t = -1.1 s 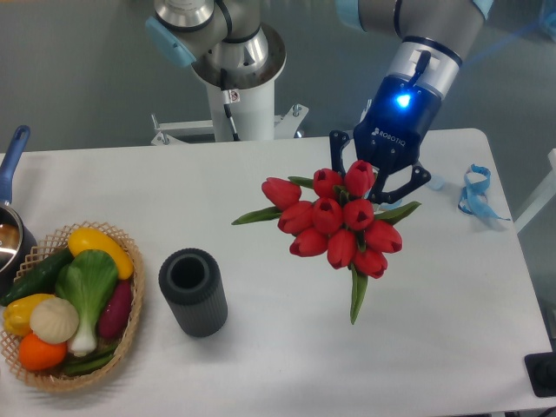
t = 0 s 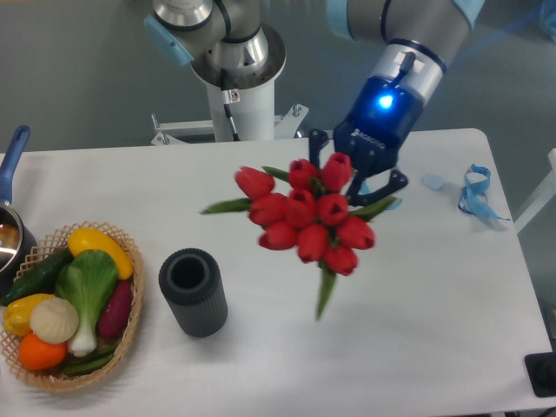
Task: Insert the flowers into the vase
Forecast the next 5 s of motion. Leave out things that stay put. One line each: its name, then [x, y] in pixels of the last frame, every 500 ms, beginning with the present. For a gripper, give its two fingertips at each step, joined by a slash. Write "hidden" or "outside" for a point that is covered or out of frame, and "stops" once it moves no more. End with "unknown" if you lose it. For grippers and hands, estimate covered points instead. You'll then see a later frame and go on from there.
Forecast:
red tulip bouquet: [307, 216] [234, 201] [160, 187] [130, 193] [138, 215] [151, 242] [156, 258] [160, 273] [167, 280] stops
gripper: [336, 228]/[317, 218] [264, 225]/[248, 211] [194, 220]/[180, 203] [152, 234]/[142, 216] [157, 244]/[147, 227] [168, 267]/[159, 250] [171, 275]/[162, 259] [173, 287]/[162, 267] [189, 298]/[163, 251] [216, 293]/[186, 249] [346, 241]/[301, 214]

